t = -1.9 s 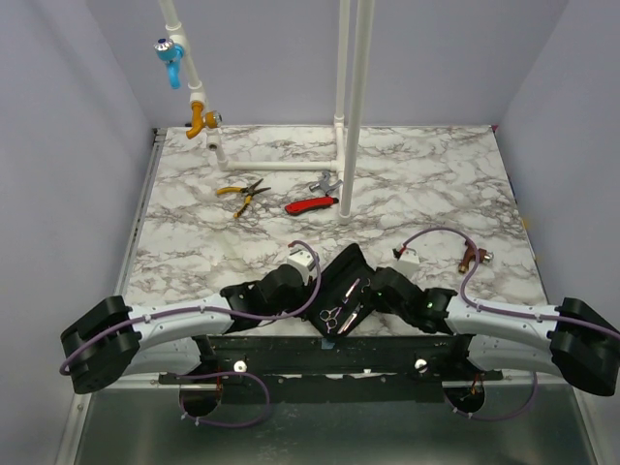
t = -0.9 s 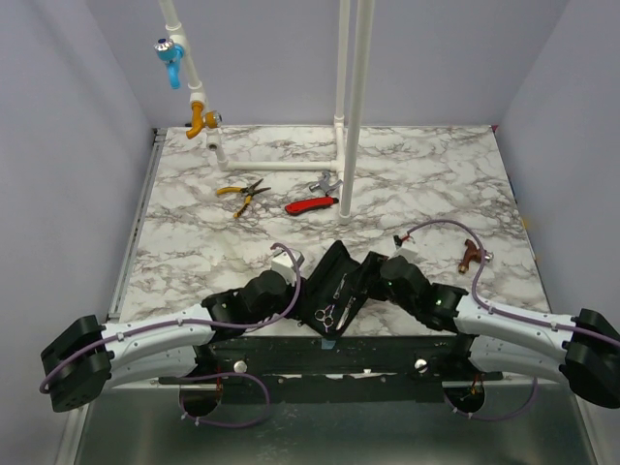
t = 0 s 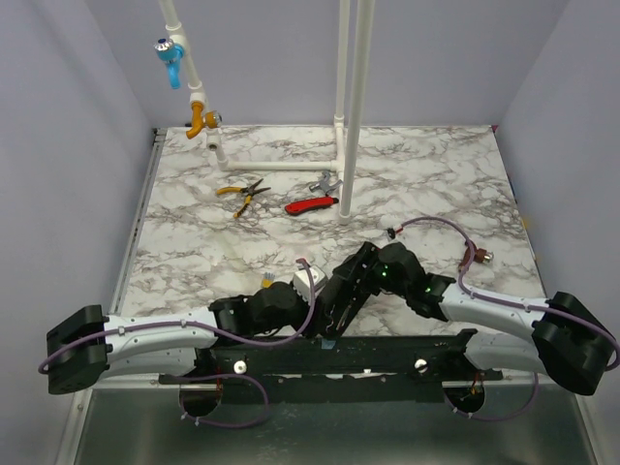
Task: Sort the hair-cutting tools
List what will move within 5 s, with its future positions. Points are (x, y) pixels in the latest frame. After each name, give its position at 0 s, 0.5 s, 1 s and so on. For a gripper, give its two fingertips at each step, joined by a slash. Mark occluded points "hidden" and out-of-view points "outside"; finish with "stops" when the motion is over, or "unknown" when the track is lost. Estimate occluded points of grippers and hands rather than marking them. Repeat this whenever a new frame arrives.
robot's left gripper: (321, 309)/(332, 320) (294, 306)/(313, 314) (286, 322)/(303, 327) (295, 323)/(311, 331) (303, 317)/(315, 325) (316, 319)/(319, 321) (315, 323)/(315, 323) (320, 335)/(320, 335) (322, 332)/(322, 332) (315, 309)/(315, 309) (314, 308)/(314, 308)
robot's right gripper: (335, 271)/(349, 279) (353, 290)/(356, 292) (358, 285)/(358, 286) (359, 285)/(360, 286) (361, 288)/(362, 288) (364, 289)/(364, 290) (363, 290)/(363, 290) (361, 289)/(361, 289) (356, 288)/(359, 291) (348, 299)/(352, 301) (347, 294)/(347, 294)

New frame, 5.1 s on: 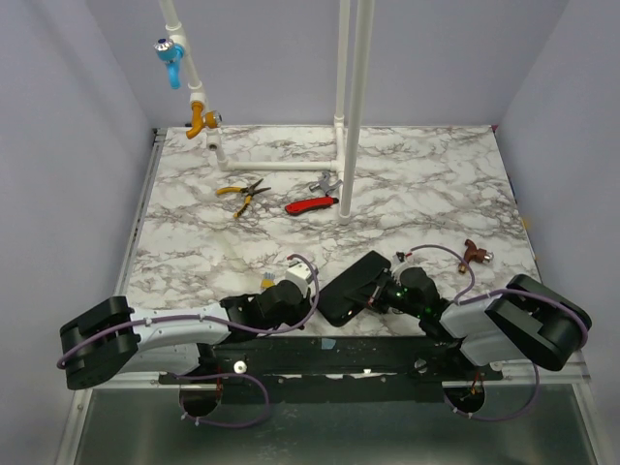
black zippered tool case: (354, 288) (354, 289) (358, 287) (358, 287) (355, 292) (345, 302) (335, 312) (329, 318) stops
robot's left gripper: (314, 311)/(314, 311) (328, 326)/(328, 326) (347, 325)/(347, 325) (347, 312)/(358, 324) (301, 279)/(325, 290) (325, 274)/(344, 282) (323, 312)/(339, 322) (307, 331)/(328, 337) (309, 347)/(328, 349) (315, 348)/(329, 351) (329, 344)/(337, 345)
robot's right gripper: (347, 293)/(347, 293) (347, 294)/(347, 294) (349, 293)/(349, 293) (352, 282)/(363, 289) (371, 280)/(386, 290) (369, 278)/(382, 286) (352, 289)/(361, 293) (346, 310)/(354, 313) (345, 315)/(352, 318) (346, 319)/(353, 321) (344, 324)/(351, 326)

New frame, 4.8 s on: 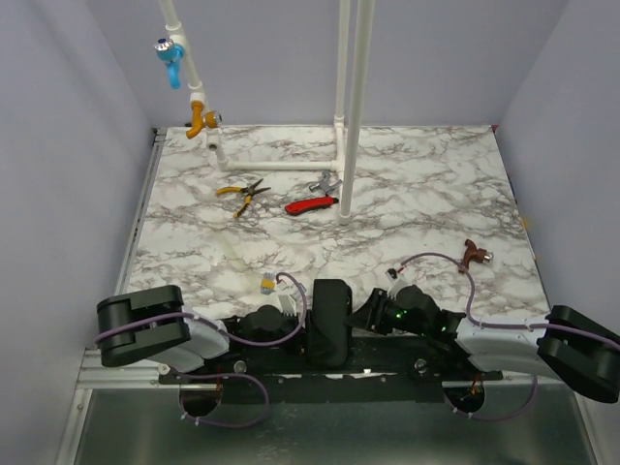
black zippered tool case: (330, 323) (331, 319) (331, 306) (300, 248) (278, 215) (285, 215) (282, 209) (281, 211) (280, 213) (279, 214) (281, 220)
robot's left gripper: (322, 344)/(335, 346) (332, 345)/(336, 346) (336, 334)/(337, 334) (289, 250)/(291, 251) (289, 241)/(289, 241) (289, 242)/(289, 242) (287, 234)/(287, 234) (286, 237)/(287, 237) (287, 239)/(287, 239) (286, 239)/(287, 239) (286, 246)/(287, 246)
robot's right gripper: (345, 321)/(351, 323) (344, 326)/(351, 327) (343, 312)/(353, 311) (336, 264)/(349, 254) (323, 258)/(339, 241) (318, 271)/(331, 252) (307, 268)/(319, 253) (302, 263)/(312, 252) (305, 256)/(311, 250) (305, 254)/(305, 254) (311, 255)/(311, 255)

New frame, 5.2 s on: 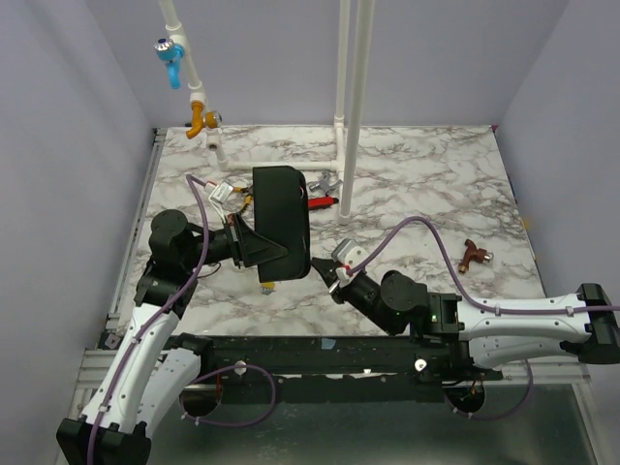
black zippered tool case: (282, 224) (294, 250) (289, 227) (287, 213) (287, 205) (290, 207) (294, 209) (294, 213) (295, 230) (293, 254) (293, 271)
robot's left gripper: (287, 250)/(288, 250) (295, 277)/(296, 278) (292, 263)/(292, 264) (281, 231)/(282, 232) (284, 235)/(286, 237) (287, 239)/(289, 240) (289, 241)/(291, 242) (289, 242)/(291, 243) (292, 262)/(293, 264) (287, 286)/(289, 287) (288, 298)/(289, 300)
robot's right gripper: (312, 257)/(312, 257) (321, 246)/(321, 246) (320, 270)/(325, 262) (306, 276)/(314, 263) (304, 265)/(313, 252) (298, 264)/(307, 253) (297, 257)/(300, 254) (302, 254)/(302, 254) (317, 237)/(317, 237) (329, 226)/(329, 226) (332, 233)/(332, 233)

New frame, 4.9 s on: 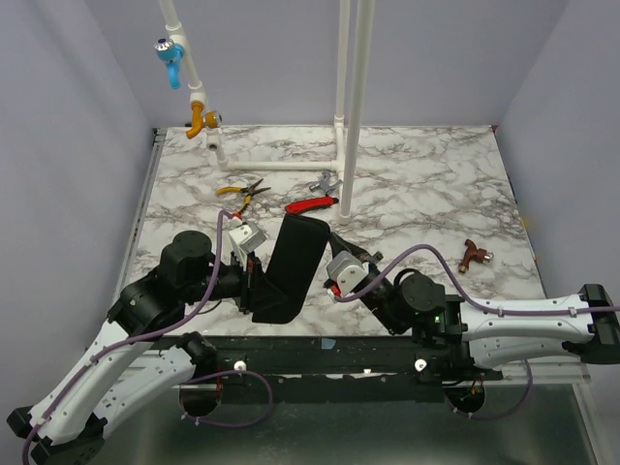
black zippered tool case: (292, 268) (298, 276) (306, 278) (313, 280) (284, 291) (297, 292) (302, 290) (303, 259) (308, 215) (317, 215) (331, 223)
robot's left gripper: (287, 296)/(289, 298) (292, 302)/(293, 304) (301, 304)/(302, 306) (308, 305)/(309, 307) (292, 313)/(292, 316) (302, 314)/(302, 317) (299, 314)/(299, 317) (255, 250)/(276, 286) (271, 246)/(286, 270) (301, 222)/(311, 249) (314, 221)/(314, 223)
robot's right gripper: (330, 231)/(330, 231) (338, 238)/(338, 238) (343, 239)/(343, 239) (348, 248)/(350, 244) (336, 285)/(356, 240) (305, 294)/(315, 249) (294, 276)/(295, 273) (301, 245)/(303, 242) (324, 187)/(326, 186) (346, 199)/(346, 197) (366, 207)/(366, 205)

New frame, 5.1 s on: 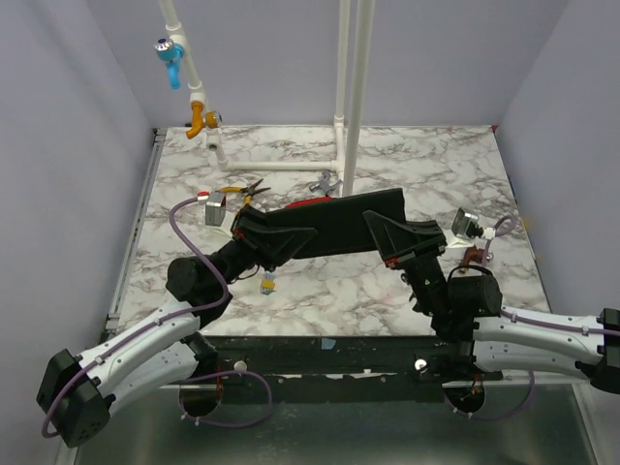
black zippered tool case: (334, 225) (325, 232) (313, 236) (301, 240) (303, 230) (306, 217) (304, 213) (291, 193) (276, 171) (283, 174) (282, 174)
robot's left gripper: (314, 222)/(314, 224) (302, 223)/(301, 227) (305, 220)/(299, 240) (291, 220)/(289, 251) (249, 209)/(262, 235) (293, 203)/(290, 228) (296, 215)/(296, 216) (279, 208)/(280, 211) (278, 175)/(279, 177) (289, 181)/(291, 184) (285, 179)/(287, 182)
robot's right gripper: (366, 211)/(366, 209) (364, 228)/(367, 215) (349, 238)/(349, 236) (320, 243)/(320, 241) (367, 222)/(367, 219) (336, 224)/(336, 222) (326, 224)/(326, 222) (339, 237)/(351, 216) (311, 240)/(328, 219) (309, 221)/(317, 213) (314, 216)/(314, 216)

